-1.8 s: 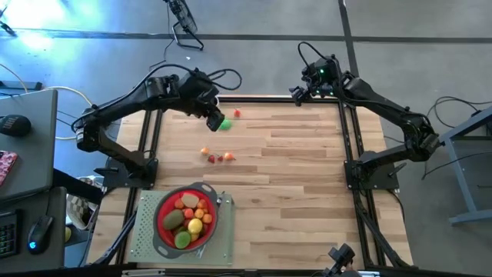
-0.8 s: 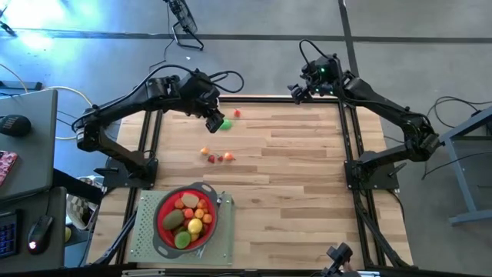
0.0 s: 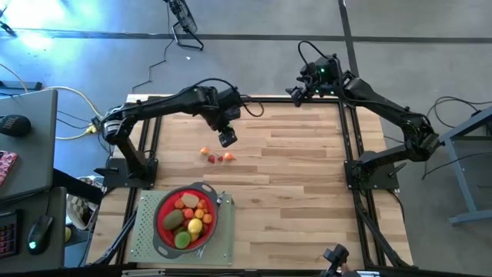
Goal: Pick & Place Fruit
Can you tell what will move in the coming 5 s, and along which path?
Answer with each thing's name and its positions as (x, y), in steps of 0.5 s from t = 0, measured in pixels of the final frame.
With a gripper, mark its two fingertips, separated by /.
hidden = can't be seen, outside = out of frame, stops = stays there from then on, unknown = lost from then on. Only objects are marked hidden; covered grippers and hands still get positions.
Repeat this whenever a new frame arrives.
small red-orange fruit with stem: (228, 156) (228, 156) (228, 156) hidden hidden hidden hidden hidden hidden hidden (226, 133)
robot's left gripper: (227, 128)/(231, 137) (222, 138)/(227, 146) (224, 145)/(227, 153) (228, 150)/(231, 158) (228, 151)/(232, 158) (229, 151)/(232, 159) (227, 154)/(231, 162) (228, 156)/(230, 161) (232, 154)/(235, 159) (236, 144)/(239, 149) (228, 133)/(230, 138)

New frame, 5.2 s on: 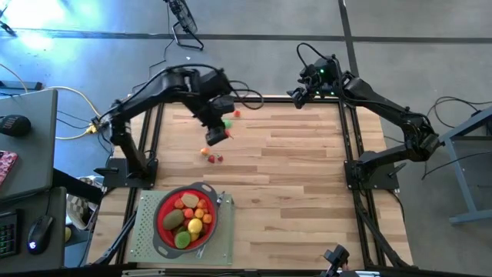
small red-orange fruit with stem: (226, 133) (204, 154) (191, 187) (192, 204) (194, 205) (201, 207) (206, 209) stops
robot's left gripper: (225, 132)/(227, 138) (205, 149)/(206, 156) (191, 190)/(193, 198) (190, 203)/(192, 211) (190, 201)/(193, 211) (192, 200)/(197, 209) (219, 181)/(223, 188) (215, 142)/(221, 146) (200, 115)/(207, 118) (199, 113)/(207, 115) (194, 135)/(202, 135)

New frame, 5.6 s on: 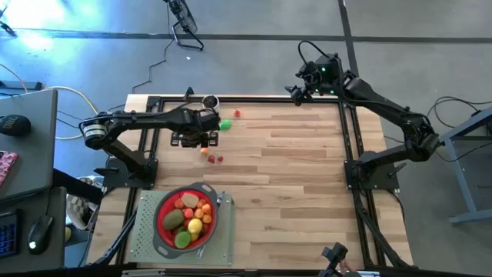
small yellow-orange fruit: (204, 152) (204, 152) (204, 152) (204, 152) (204, 152) hidden hidden (237, 114) (238, 161) hidden (207, 211)
robot's left gripper: (195, 145)/(203, 145) (199, 150)/(206, 149) (202, 153)/(208, 152) (200, 153)/(207, 153) (201, 153)/(207, 153) (211, 149)/(216, 149) (228, 127)/(233, 128) (235, 116)/(239, 117) (236, 165)/(240, 166) (203, 219)/(209, 220) (188, 223)/(196, 223)
robot's right gripper: (285, 87)/(296, 76) (285, 87)/(296, 76) (285, 87)/(296, 76) (285, 87)/(296, 76) (285, 87)/(296, 76) (285, 87)/(296, 76) (285, 87)/(296, 76) (285, 87)/(296, 76) (285, 88)/(295, 75) (285, 87)/(295, 77) (280, 98)/(289, 89)

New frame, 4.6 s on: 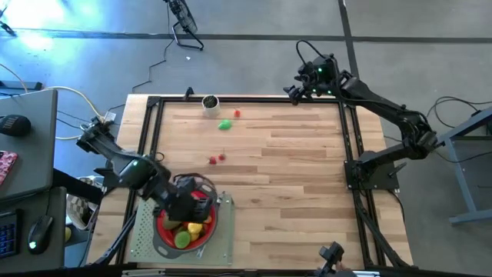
small yellow-orange fruit: hidden (207, 211) (207, 215) (208, 220) stops
robot's left gripper: (196, 221)/(203, 221) (188, 223)/(196, 223) (187, 222)/(195, 224) (189, 220)/(202, 222) (216, 191)/(227, 193) (225, 150)/(236, 153) (220, 126)/(232, 129) (220, 120)/(231, 124) (217, 122)/(229, 126) (221, 136)/(232, 139) (213, 147)/(223, 148)
robot's right gripper: (284, 88)/(295, 78) (279, 100)/(288, 90) (279, 98)/(288, 88) (279, 98)/(287, 87) (288, 88)/(296, 75) (296, 82)/(307, 68) (293, 90)/(301, 75) (294, 87)/(298, 80) (301, 92)/(301, 92) (310, 87)/(310, 87) (309, 89)/(309, 89)

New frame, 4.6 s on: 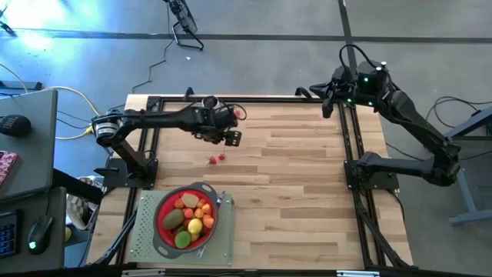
robot's left gripper: (221, 138)/(232, 140) (213, 147)/(224, 149) (219, 143)/(229, 145) (221, 140)/(231, 141) (223, 142)/(233, 143) (223, 151)/(233, 152) (223, 153)/(233, 154) (224, 155)/(231, 156) (226, 155)/(229, 155) (227, 155)/(227, 155) (236, 149)/(236, 149)

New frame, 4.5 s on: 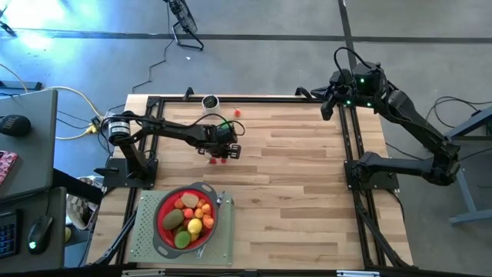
red cherry: (224, 160) hidden hidden hidden hidden hidden hidden hidden hidden hidden (198, 212)
robot's left gripper: (227, 155)/(227, 155) (236, 149)/(236, 149) (250, 125)/(250, 125) (243, 114)/(243, 114) (226, 125)/(226, 125) (217, 153)/(217, 153) (207, 191)/(207, 191) (202, 206)/(202, 206) (202, 209)/(206, 213) (212, 188)/(218, 191) (220, 159)/(226, 162)

